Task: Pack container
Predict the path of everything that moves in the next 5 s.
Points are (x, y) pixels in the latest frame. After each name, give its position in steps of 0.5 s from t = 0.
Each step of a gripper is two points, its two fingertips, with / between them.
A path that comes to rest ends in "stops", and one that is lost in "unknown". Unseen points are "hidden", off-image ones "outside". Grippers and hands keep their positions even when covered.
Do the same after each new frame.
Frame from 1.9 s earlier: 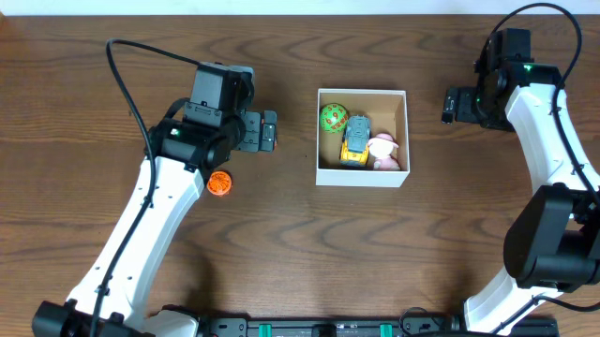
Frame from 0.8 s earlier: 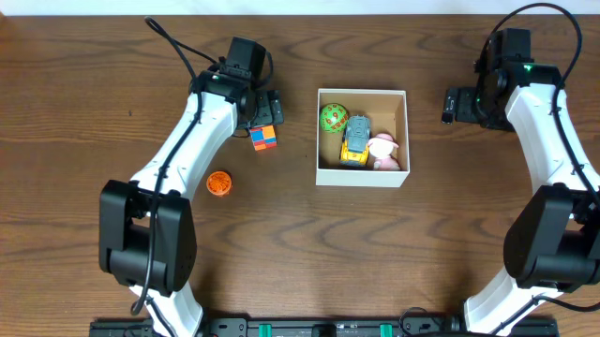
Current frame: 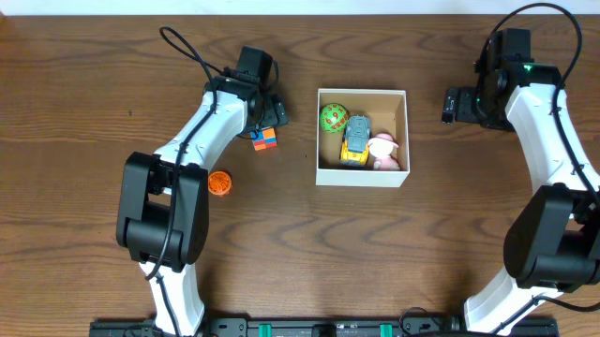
multicolored puzzle cube: (263, 138) (263, 138) (263, 138) (262, 139) (260, 142) (258, 143) (258, 141) (259, 115) hidden hidden hidden
robot's left gripper: (234, 127)/(273, 117) (235, 133)/(273, 122) (234, 137)/(272, 125) (241, 135)/(265, 128) (241, 140)/(265, 133) (244, 140)/(263, 134) (244, 139)/(263, 133) (248, 108)/(270, 103) (331, 109)/(355, 114) (346, 112)/(369, 117) (377, 115)/(400, 122)

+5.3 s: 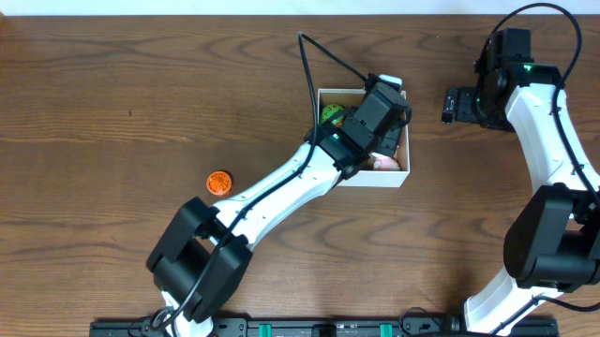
multicolored puzzle cube: hidden hidden hidden hidden (387, 155) (377, 155) stops
robot's left gripper: (371, 116)/(394, 123) (365, 117)/(388, 120) (362, 125)/(385, 128) (364, 127)/(387, 130) (358, 127)/(393, 131) (359, 121)/(398, 126) (293, 95)/(341, 100) (175, 137)/(225, 123) (161, 171)/(206, 152) (184, 190)/(226, 176) (194, 188)/(235, 173)

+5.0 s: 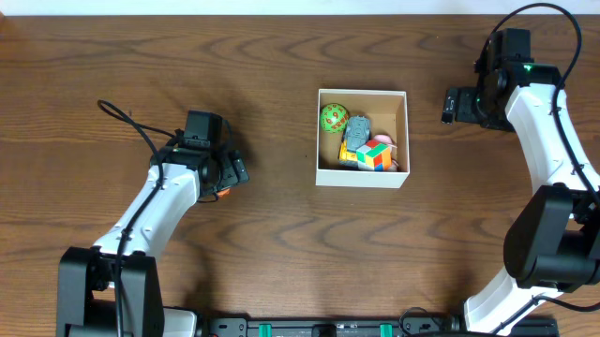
round orange toy: (219, 183) (219, 183) (219, 183) hidden hidden hidden hidden hidden hidden hidden (305, 109)
robot's left gripper: (194, 188)/(235, 173) (198, 190)/(238, 176) (197, 194)/(236, 179) (196, 194)/(236, 179) (197, 194)/(236, 179) (197, 196)/(236, 181) (201, 194)/(232, 181) (205, 192)/(227, 183) (205, 192)/(227, 183) (208, 172)/(230, 164) (259, 123)/(283, 119)

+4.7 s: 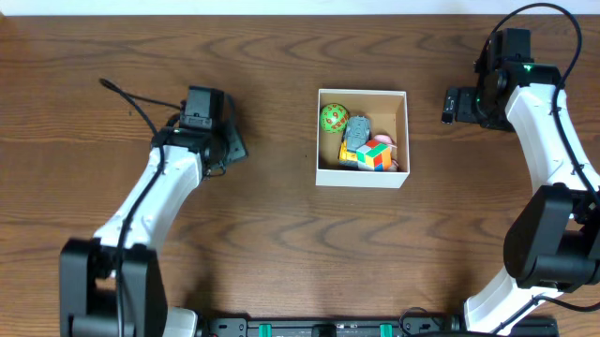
round orange toy: hidden (305, 109) (341, 99) (362, 99) (371, 112) (381, 125) (384, 124) stops
robot's left gripper: (217, 152)/(240, 144) (297, 112)/(322, 112) (330, 98)/(356, 101) (351, 97)/(376, 99) (348, 102)/(383, 104) (339, 104)/(382, 106) (237, 119)/(287, 118) (203, 157)/(253, 153) (201, 167)/(251, 163) (216, 163)/(263, 171) (179, 187)/(226, 186)

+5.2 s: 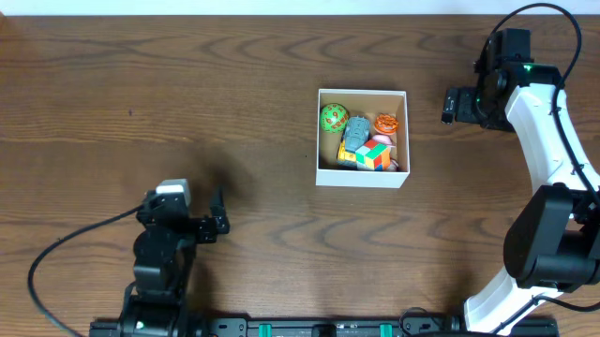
robot's right gripper: (448, 114)/(494, 121) (448, 114)/(494, 121) (448, 114)/(494, 121) (448, 114)/(494, 121) (448, 114)/(494, 121) (448, 114)/(494, 121) (449, 108)/(496, 114) (451, 118)/(504, 126) (459, 162)/(513, 170) (433, 189)/(483, 187) (433, 189)/(484, 186)

